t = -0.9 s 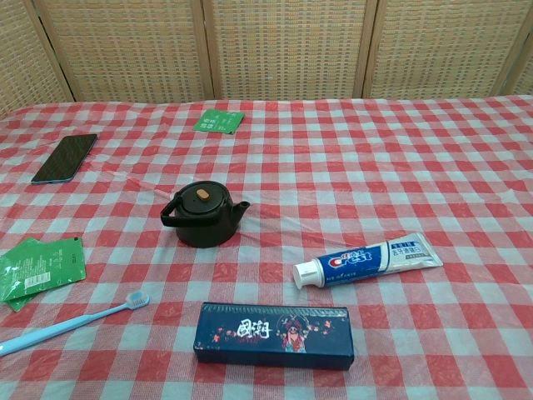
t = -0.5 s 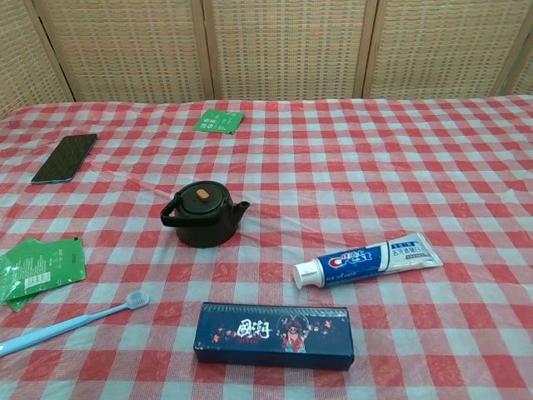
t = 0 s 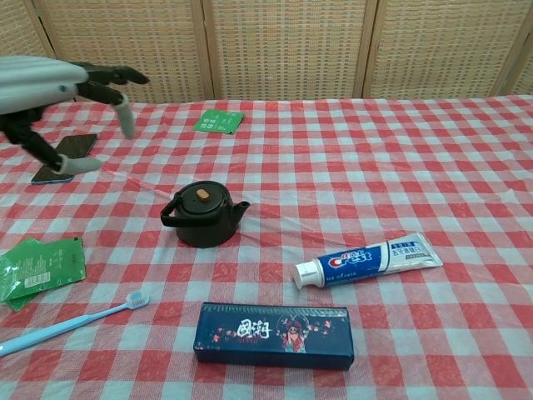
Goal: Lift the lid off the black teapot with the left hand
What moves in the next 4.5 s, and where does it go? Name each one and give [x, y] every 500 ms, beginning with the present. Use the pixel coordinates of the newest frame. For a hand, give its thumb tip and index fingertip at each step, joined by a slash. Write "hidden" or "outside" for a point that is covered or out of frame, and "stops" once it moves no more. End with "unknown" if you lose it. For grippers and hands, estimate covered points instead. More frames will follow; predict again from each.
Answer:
black teapot lid with wooden knob: [202, 198] [202, 198] [202, 198] [202, 198] [202, 198] [202, 198] [202, 186] [179, 156] [147, 174] [144, 199]
left robot hand: [100, 164]/[130, 137] [164, 181]/[184, 162] [186, 192]/[202, 177] [191, 197]/[205, 184] [197, 200]/[209, 188] [200, 200]/[208, 191] [200, 185]/[206, 177] [177, 152]/[182, 145] [146, 170]/[149, 164] [142, 187]/[159, 142]

